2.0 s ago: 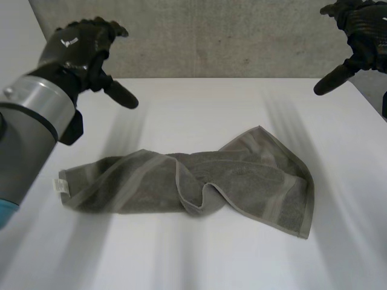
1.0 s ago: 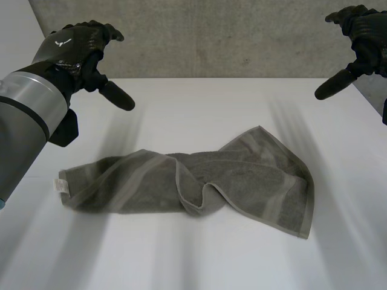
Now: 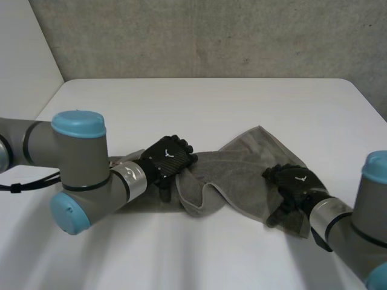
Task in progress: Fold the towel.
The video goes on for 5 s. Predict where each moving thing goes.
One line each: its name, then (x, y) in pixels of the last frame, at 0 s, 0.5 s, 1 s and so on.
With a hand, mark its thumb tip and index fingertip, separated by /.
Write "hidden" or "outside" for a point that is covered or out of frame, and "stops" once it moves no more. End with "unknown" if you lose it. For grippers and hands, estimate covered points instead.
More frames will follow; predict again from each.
grey towel: (200, 180) (195, 170) (193, 181) (192, 193) (191, 192) (186, 187) (190, 196) (190, 180) (190, 99) (196, 88) (204, 148)
left robot hand: (166, 200)/(196, 159) (154, 169)/(173, 137) (145, 203)/(154, 173) (141, 238)/(152, 185) (133, 216)/(142, 172) (125, 202)/(133, 175) (139, 220)/(151, 172) (150, 189)/(160, 169) (129, 83)/(134, 61) (135, 89)/(143, 62) (149, 185)/(164, 139)
right robot hand: (270, 224)/(264, 175) (274, 166)/(268, 138) (275, 155)/(269, 127) (268, 197)/(257, 134) (248, 210)/(239, 157) (269, 162)/(259, 140) (280, 181)/(272, 165) (277, 166)/(269, 149) (280, 74)/(271, 53) (283, 69)/(272, 45) (278, 163)/(253, 116)

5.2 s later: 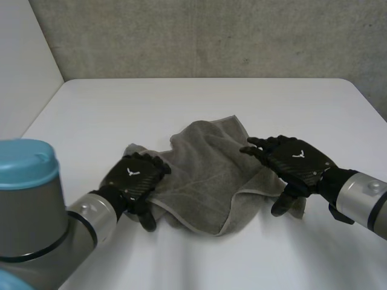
grey towel: (207, 178) (207, 178) (207, 178) (205, 176) (207, 135) (209, 103) (207, 152) (206, 170) (206, 177) (207, 176) (208, 173)
left robot hand: (151, 228)/(169, 172) (140, 216)/(154, 171) (133, 211)/(141, 191) (116, 195)/(122, 176) (92, 135)/(101, 122) (94, 87)/(100, 74) (103, 166)/(108, 146) (110, 218)/(124, 175) (113, 250)/(132, 191) (109, 242)/(124, 195) (109, 220)/(116, 195)
right robot hand: (275, 212)/(241, 150) (278, 210)/(259, 161) (279, 201)/(278, 181) (283, 169)/(276, 155) (318, 117)/(305, 106) (315, 96)/(304, 85) (307, 178)/(296, 160) (308, 209)/(283, 166) (315, 224)/(297, 158) (326, 218)/(318, 165) (329, 207)/(324, 180)

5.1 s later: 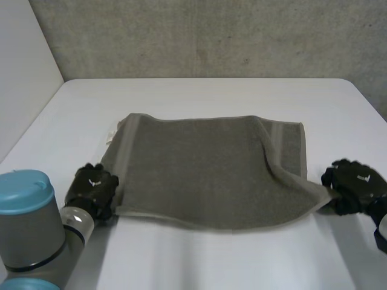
grey towel: (209, 173) (210, 179) (208, 169) (205, 163) (203, 167) (203, 167) (204, 165) (207, 161) (209, 159) (210, 161) (211, 162)
left robot hand: (109, 215)/(115, 195) (93, 238)/(105, 199) (111, 231)/(126, 181) (123, 220)/(139, 178) (116, 222)/(132, 182) (116, 225)/(130, 187) (111, 206)/(124, 177) (100, 174)/(112, 150) (96, 158)/(107, 139) (101, 169)/(112, 150) (107, 180)/(117, 161)
right robot hand: (330, 204)/(325, 182) (347, 213)/(334, 194) (344, 168)/(332, 153) (336, 137)/(327, 124) (335, 147)/(326, 134) (333, 155)/(324, 141) (332, 155)/(322, 140) (332, 153)/(321, 136) (335, 153)/(324, 136) (342, 157)/(331, 140) (349, 161)/(338, 145)

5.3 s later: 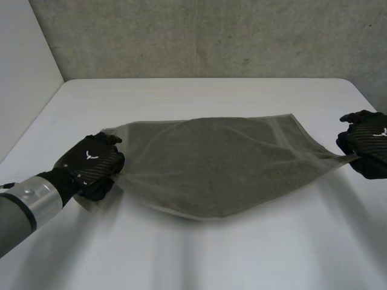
grey towel: (212, 163) (213, 166) (215, 169) (215, 159) (215, 157) (213, 158) (212, 158) (212, 156) (211, 155) stops
left robot hand: (110, 186)/(120, 168) (116, 180)/(126, 163) (123, 173)/(133, 158) (119, 145)/(125, 131) (119, 150)/(123, 135) (117, 152)/(125, 123) (117, 168)/(131, 124) (111, 171)/(122, 127) (106, 173)/(114, 129) (103, 186)/(113, 140) (107, 188)/(112, 141)
right robot hand: (353, 163)/(342, 147) (334, 143)/(324, 129) (316, 124)/(306, 111) (309, 121)/(302, 106) (308, 117)/(302, 101) (310, 113)/(307, 80) (313, 113)/(310, 63) (313, 126)/(306, 76) (314, 144)/(303, 95) (315, 161)/(301, 113) (319, 174)/(303, 126)

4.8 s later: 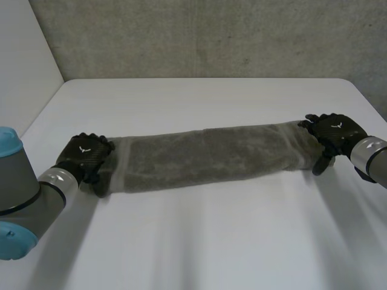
grey towel: (209, 157) (209, 157) (209, 157) (231, 161) (233, 160) (194, 166) (184, 170) (184, 173) stops
left robot hand: (102, 195)/(113, 147) (115, 177)/(110, 132) (116, 178)/(109, 133) (114, 178)/(106, 132) (112, 164)/(103, 114) (99, 145)/(87, 94) (116, 167)/(111, 113) (142, 199)/(145, 142) (153, 217)/(159, 160) (155, 225)/(159, 170) (153, 226)/(157, 172)
right robot hand: (316, 172)/(299, 124) (322, 176)/(308, 129) (323, 170)/(316, 144) (366, 153)/(358, 136) (336, 120)/(324, 100) (178, 151)/(157, 132) (181, 175)/(160, 143) (232, 193)/(212, 145) (243, 201)/(227, 151) (229, 202)/(218, 161) (223, 201)/(217, 167)

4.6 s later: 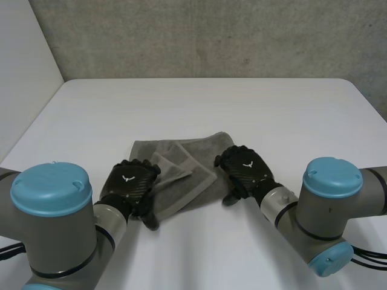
grey towel: (184, 174) (184, 174) (186, 174) (200, 176) (205, 176) (204, 176) (204, 175) (204, 174) (204, 174) (205, 172) (205, 170)
left robot hand: (155, 227)/(159, 172) (152, 226)/(156, 172) (152, 225)/(157, 170) (158, 206)/(160, 152) (178, 214)/(184, 157) (183, 217)/(189, 159) (173, 205)/(174, 149) (170, 202)/(168, 146) (187, 225)/(192, 167) (179, 202)/(186, 154) (171, 178)/(181, 142)
right robot hand: (226, 202)/(216, 163) (223, 201)/(217, 167) (224, 188)/(221, 169) (250, 184)/(250, 164) (259, 182)/(261, 161) (259, 181)/(261, 160) (260, 179)/(263, 158) (261, 180)/(264, 159) (265, 184)/(265, 164) (266, 182)/(266, 162) (267, 179)/(266, 159)

